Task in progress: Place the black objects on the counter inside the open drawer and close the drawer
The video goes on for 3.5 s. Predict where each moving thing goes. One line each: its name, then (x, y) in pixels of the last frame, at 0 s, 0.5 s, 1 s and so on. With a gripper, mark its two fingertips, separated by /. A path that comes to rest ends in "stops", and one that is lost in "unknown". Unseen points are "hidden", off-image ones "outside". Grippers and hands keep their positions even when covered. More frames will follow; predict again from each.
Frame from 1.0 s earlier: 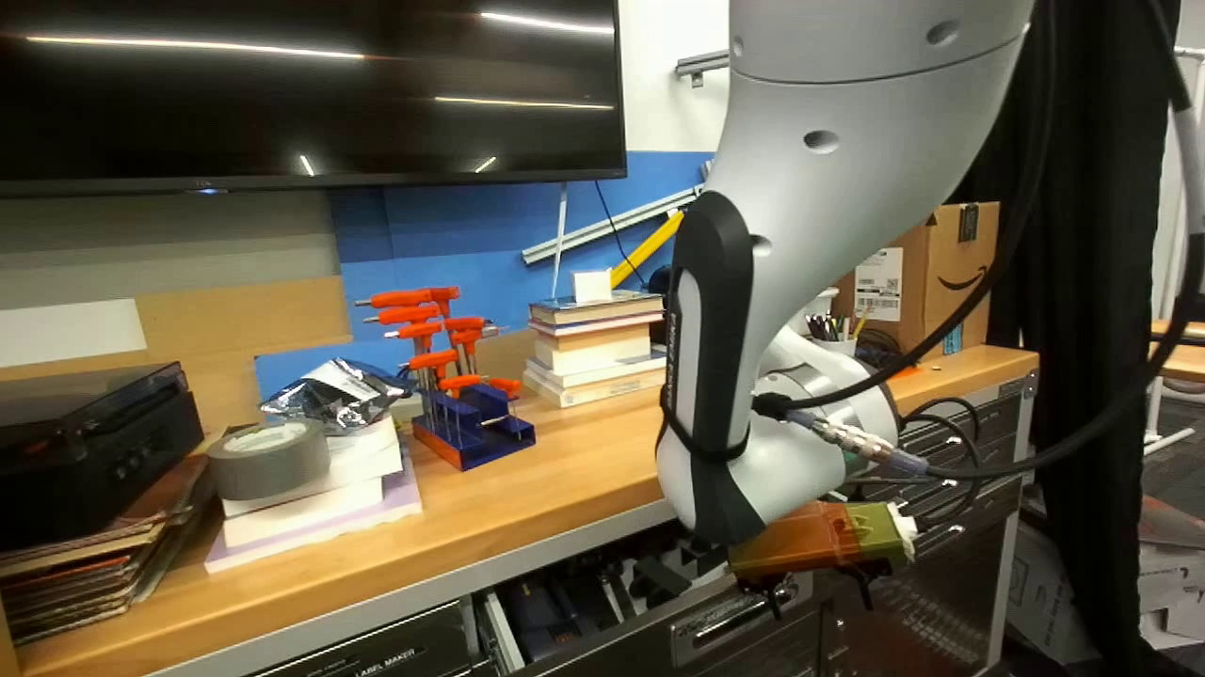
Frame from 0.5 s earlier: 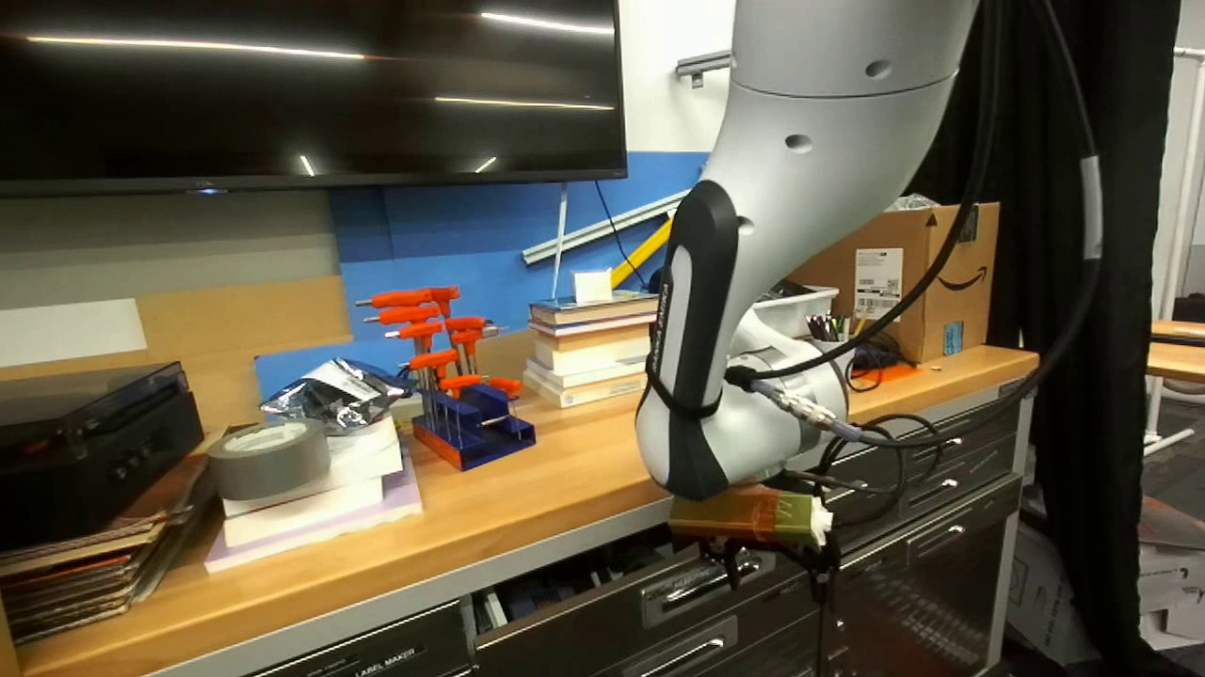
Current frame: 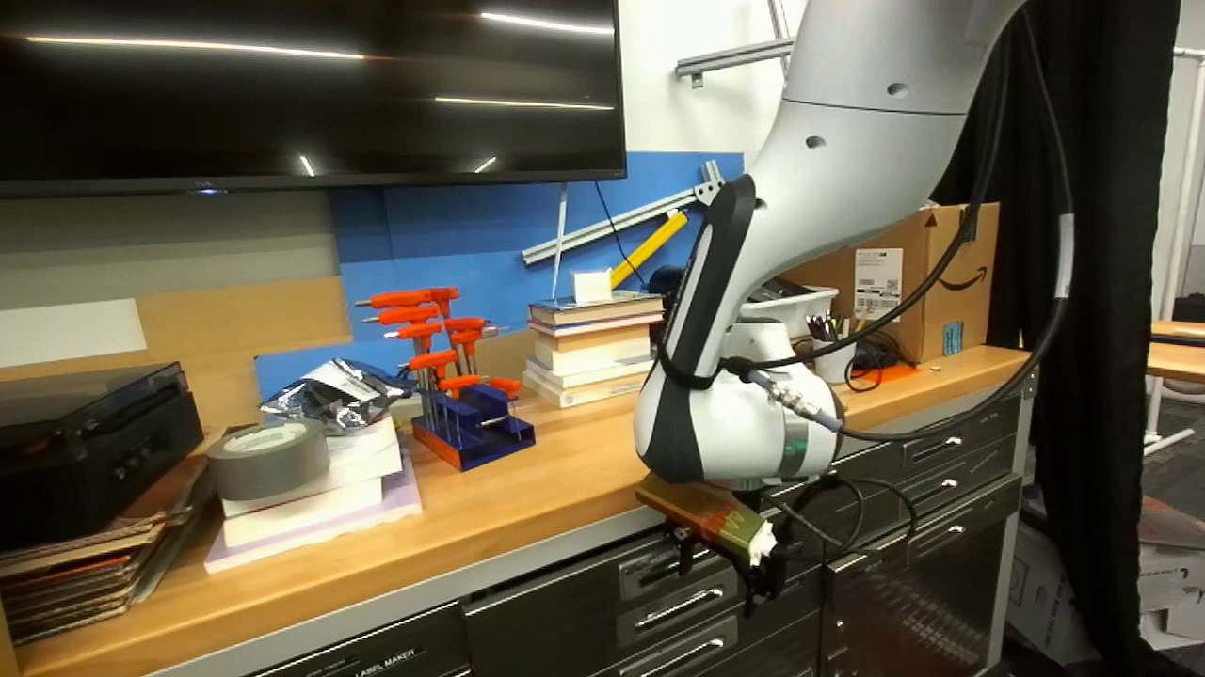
gripper: (748, 611)/(687, 575) (740, 615)/(679, 577) (862, 600)/(784, 589) (932, 509)/(860, 528) (946, 412)/(884, 442) (976, 313)/(911, 343) (1004, 292)/(948, 318) unknown

